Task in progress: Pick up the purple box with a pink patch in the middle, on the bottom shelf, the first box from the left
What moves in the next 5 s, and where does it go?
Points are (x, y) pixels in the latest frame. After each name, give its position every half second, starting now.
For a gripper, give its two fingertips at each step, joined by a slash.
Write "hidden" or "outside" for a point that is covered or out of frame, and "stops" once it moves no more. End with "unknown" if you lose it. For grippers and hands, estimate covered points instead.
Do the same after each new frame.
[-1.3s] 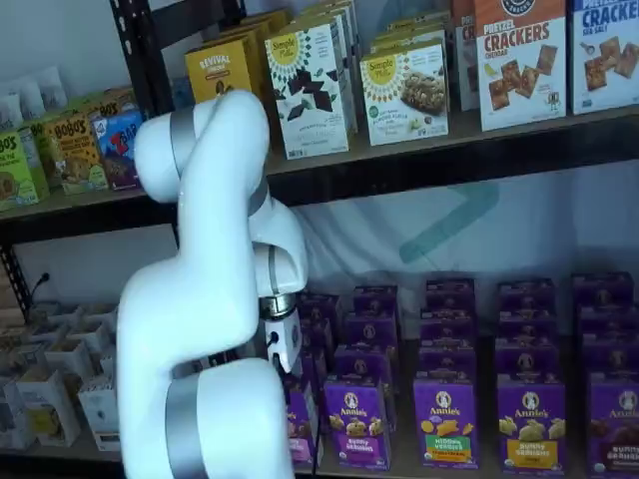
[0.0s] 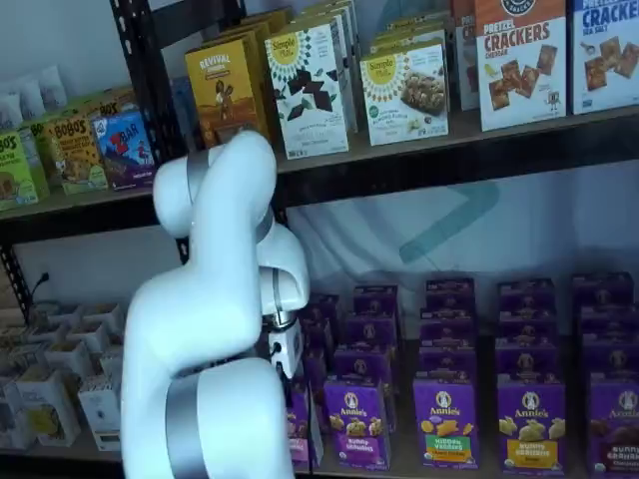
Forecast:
gripper: (288, 402)/(299, 374) (290, 407)/(301, 379) (291, 411)/(301, 383) (292, 413)/(302, 384) (293, 413)/(302, 387) (293, 412)/(301, 390) (293, 412)/(301, 390) (294, 411)/(301, 391) stops

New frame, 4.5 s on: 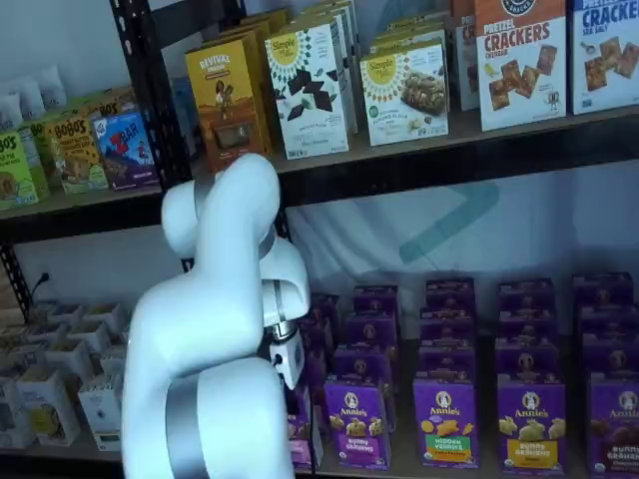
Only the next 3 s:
gripper: (295, 408)/(299, 395) (294, 408)/(299, 395) (292, 410)/(296, 398) (290, 415)/(294, 403) (290, 413)/(294, 400) (292, 407)/(297, 395) (293, 394)/(298, 382)

